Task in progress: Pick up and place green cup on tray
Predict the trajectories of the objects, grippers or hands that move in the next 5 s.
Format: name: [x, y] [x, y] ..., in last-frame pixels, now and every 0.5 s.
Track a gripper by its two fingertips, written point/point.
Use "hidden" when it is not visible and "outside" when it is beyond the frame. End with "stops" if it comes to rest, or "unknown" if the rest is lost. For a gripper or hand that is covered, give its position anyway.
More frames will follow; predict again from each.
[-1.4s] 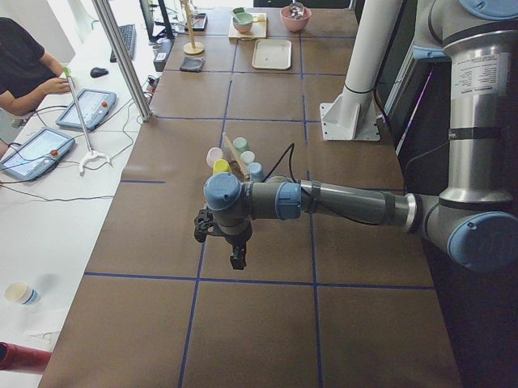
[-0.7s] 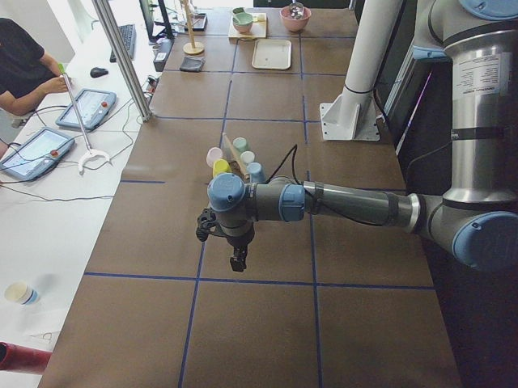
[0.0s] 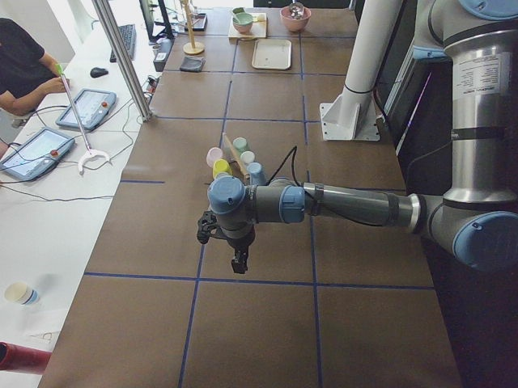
cream tray: [272, 54] [272, 54] [272, 54] [272, 54] [272, 54] [271, 54] [270, 55] [269, 58] [266, 68] [264, 83] [264, 102]
robot's right gripper: [270, 8]/[271, 2] [270, 18]/[270, 13] [269, 29]/[270, 24] [271, 36]/[272, 31] [274, 41]/[275, 36] [275, 42]/[276, 38] [275, 41]/[276, 41] [271, 41]/[271, 40] [266, 50]/[266, 50] [265, 73]/[265, 73] [266, 92]/[266, 91]

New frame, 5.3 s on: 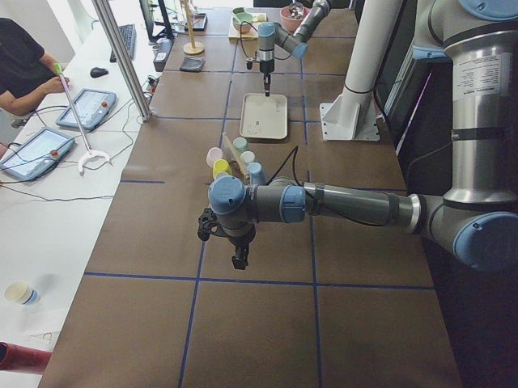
robot's left gripper: [245, 263]/[251, 236] [245, 263]/[251, 236] [244, 263]/[250, 236] [241, 236]/[250, 210] [233, 178]/[249, 158] [236, 136]/[254, 124] [245, 123]/[263, 120] [248, 128]/[266, 135] [246, 123]/[260, 137] [243, 130]/[256, 145] [240, 137]/[252, 152]
robot's right gripper: [268, 97]/[268, 96] [268, 99]/[268, 99] [267, 99]/[268, 96] [262, 81]/[264, 75] [260, 67]/[261, 62] [259, 64]/[260, 58] [261, 61]/[261, 56] [264, 58]/[264, 52] [264, 56]/[264, 50] stops

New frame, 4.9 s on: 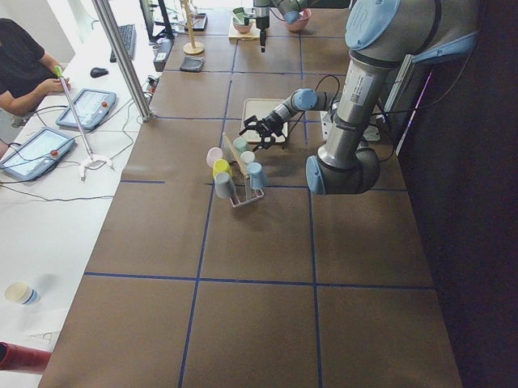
green cup: [240, 147] [240, 147] [240, 147] [240, 147] [240, 147] [240, 146] [240, 144] [240, 136] [242, 122] [243, 108] [246, 99]
robot's left gripper: [240, 136]/[253, 151] [239, 141]/[251, 155] [237, 142]/[249, 156] [235, 144]/[248, 158] [235, 146]/[248, 160] [235, 147]/[248, 160] [235, 147]/[246, 158] [233, 140]/[243, 151] [234, 125]/[244, 138] [237, 104]/[247, 118] [240, 94]/[249, 100]

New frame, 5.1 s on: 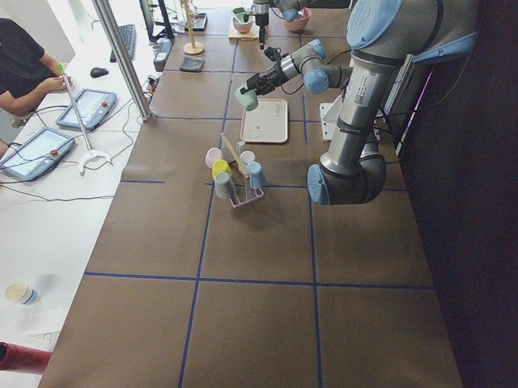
green cup: [247, 98] [249, 100] [251, 102] [253, 104] [255, 106] [257, 108] [260, 109] stops
robot's left gripper: [241, 94]/[249, 98] [242, 98]/[247, 93] [247, 103]/[251, 95] [251, 105]/[255, 97] [252, 108]/[257, 100] [253, 109]/[257, 101] [256, 110]/[261, 101] [259, 112]/[264, 103] [260, 113]/[265, 103] [260, 113]/[266, 102] [257, 97]/[265, 86]

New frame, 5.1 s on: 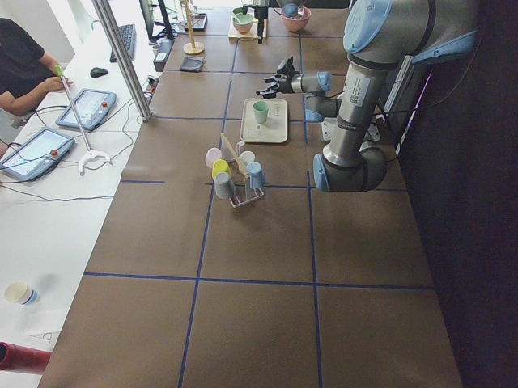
robot's left gripper: [257, 94]/[265, 82] [244, 76]/[253, 65] [216, 86]/[225, 78] [190, 121]/[201, 111] [189, 169]/[199, 152] [201, 226]/[213, 204] [239, 260]/[246, 233] [256, 263]/[260, 234] [265, 270]/[266, 240] [261, 271]/[261, 242] [253, 268]/[252, 240]
robot's right gripper: [260, 44]/[261, 40] [258, 42]/[260, 38] [254, 34]/[256, 29] [251, 29]/[253, 25] [249, 24]/[251, 20] [249, 18]/[251, 12] [255, 10]/[254, 4] [261, 7]/[260, 1] [261, 7]/[261, 0] [260, 6]/outside [261, 3]/outside

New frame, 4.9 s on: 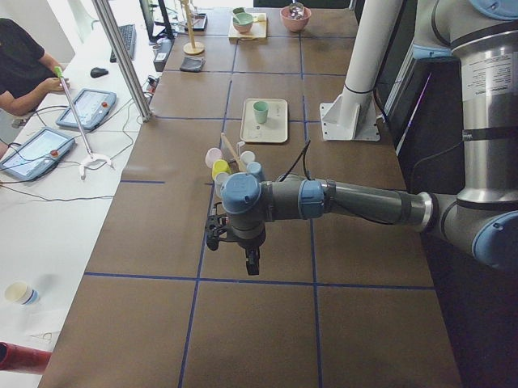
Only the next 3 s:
robot's left gripper: [255, 269]/[255, 240] [239, 266]/[240, 237] [236, 267]/[237, 238] [240, 271]/[240, 242] [243, 280]/[245, 251] [245, 287]/[246, 257] [242, 286]/[244, 256]

